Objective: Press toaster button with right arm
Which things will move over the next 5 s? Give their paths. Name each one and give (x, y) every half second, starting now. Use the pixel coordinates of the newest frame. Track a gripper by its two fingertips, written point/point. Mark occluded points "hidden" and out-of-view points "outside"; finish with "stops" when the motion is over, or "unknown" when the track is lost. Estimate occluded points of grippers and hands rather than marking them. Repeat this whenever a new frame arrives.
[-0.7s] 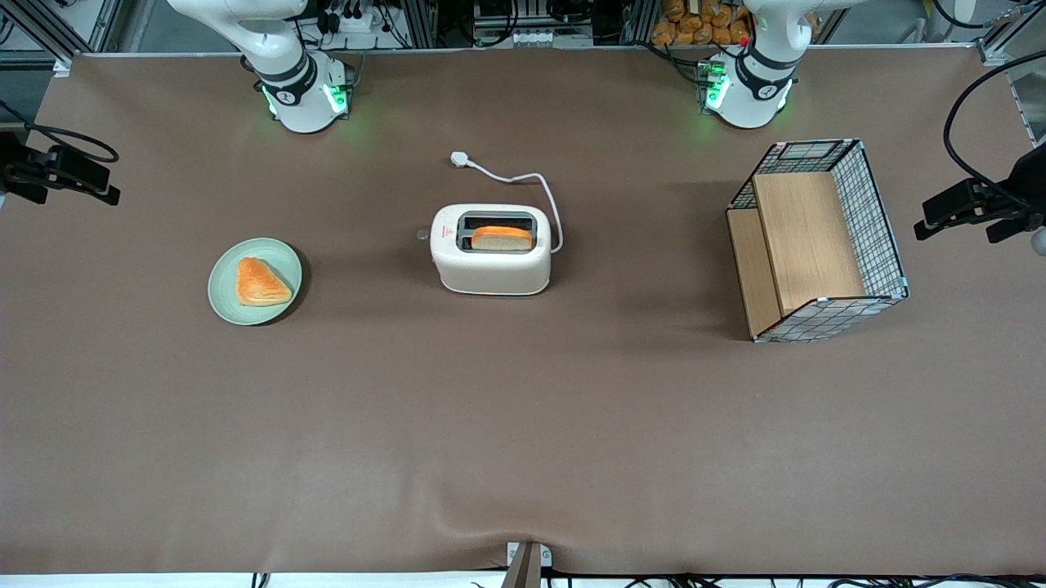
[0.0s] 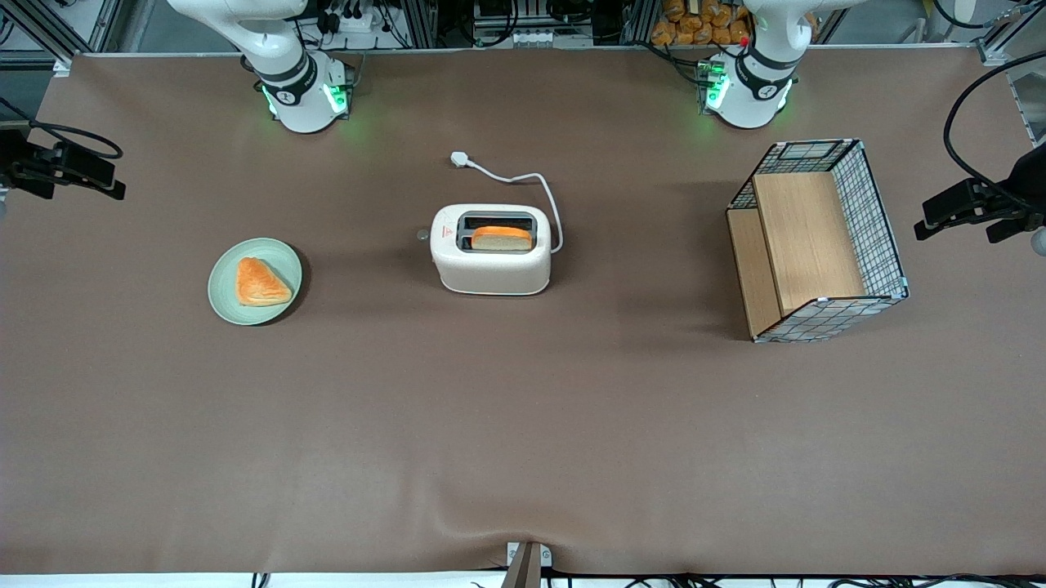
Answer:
gripper: (59, 193)/(123, 193) (157, 203)/(212, 195) (260, 215)/(309, 206) (344, 220)/(388, 213) (374, 226)/(416, 220) (409, 228)/(426, 226) (423, 232)/(423, 232) (422, 237)/(422, 237) (421, 239)/(422, 239) (425, 243)/(425, 243) (427, 247)/(427, 247)

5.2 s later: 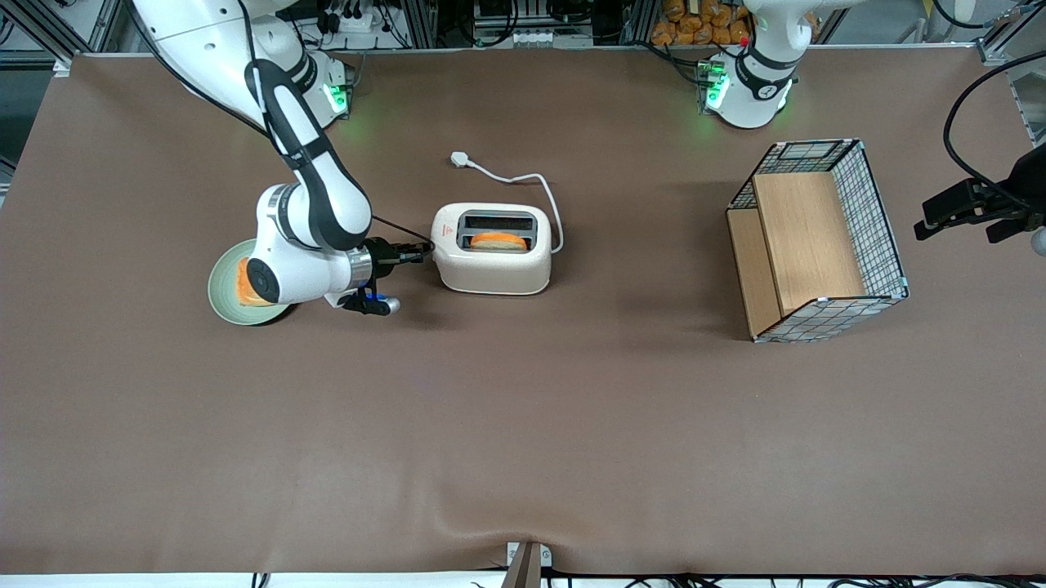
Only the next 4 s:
gripper: (427, 247)/(427, 247) (427, 246)/(428, 246) (404, 253)/(419, 253) (309, 272)/(347, 273) (191, 264)/(239, 262) (123, 247)/(176, 246) (86, 227)/(145, 226) (67, 205)/(130, 204) (53, 184)/(117, 187)

